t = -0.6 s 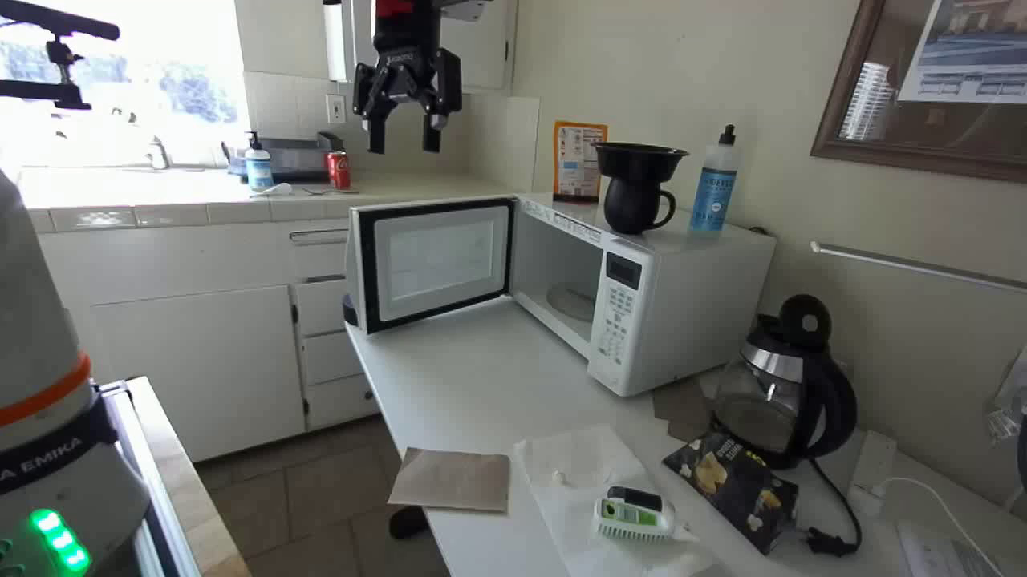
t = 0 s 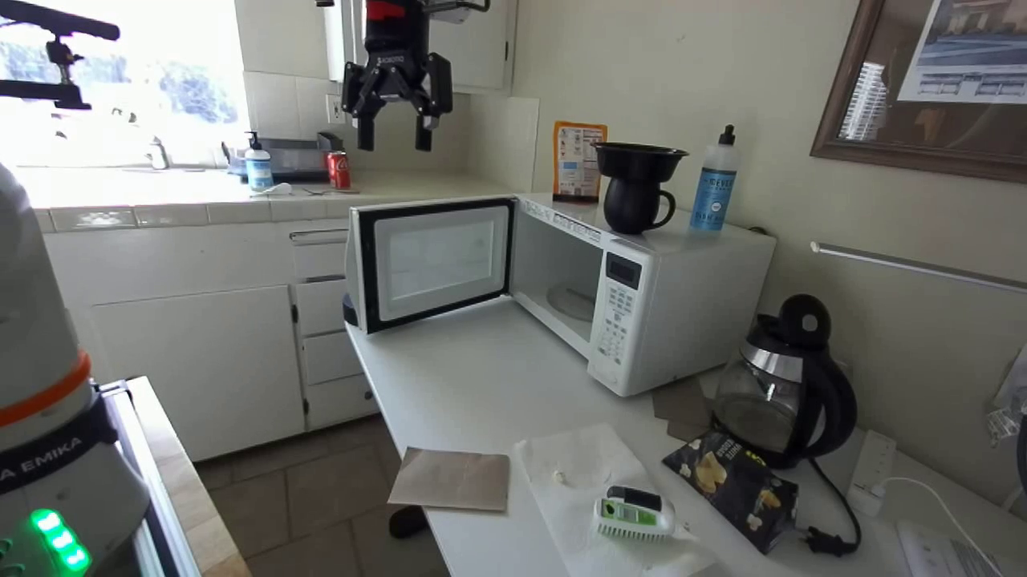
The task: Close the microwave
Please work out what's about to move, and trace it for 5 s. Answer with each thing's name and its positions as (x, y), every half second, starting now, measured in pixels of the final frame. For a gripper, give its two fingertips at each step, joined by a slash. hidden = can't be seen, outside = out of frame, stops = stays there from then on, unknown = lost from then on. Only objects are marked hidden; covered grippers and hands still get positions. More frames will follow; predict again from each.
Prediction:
white microwave door: (435, 261) (435, 261) (435, 261) (435, 261) (438, 263) (450, 269) (471, 276) (484, 277) (498, 278) (512, 278) (528, 276)
gripper: (423, 150)/(369, 151) (367, 150)/(316, 154) (362, 165)/(343, 169) (360, 191)/(360, 191) (370, 214)/(369, 214) (399, 222)/(399, 223) (445, 235)/(444, 235) (470, 238)/(469, 238) (473, 237)/(473, 237) (503, 242)/(502, 242) (549, 244)/(549, 244)

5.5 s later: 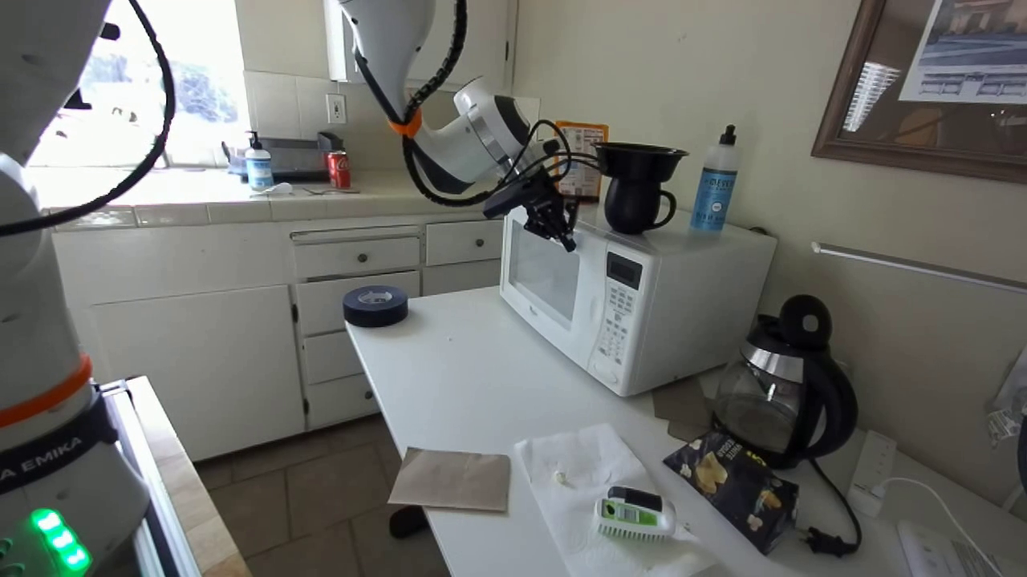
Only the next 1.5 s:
gripper: (573, 248)/(573, 248) (537, 261)/(537, 261) (515, 241)/(493, 238) (509, 272)/(482, 255)

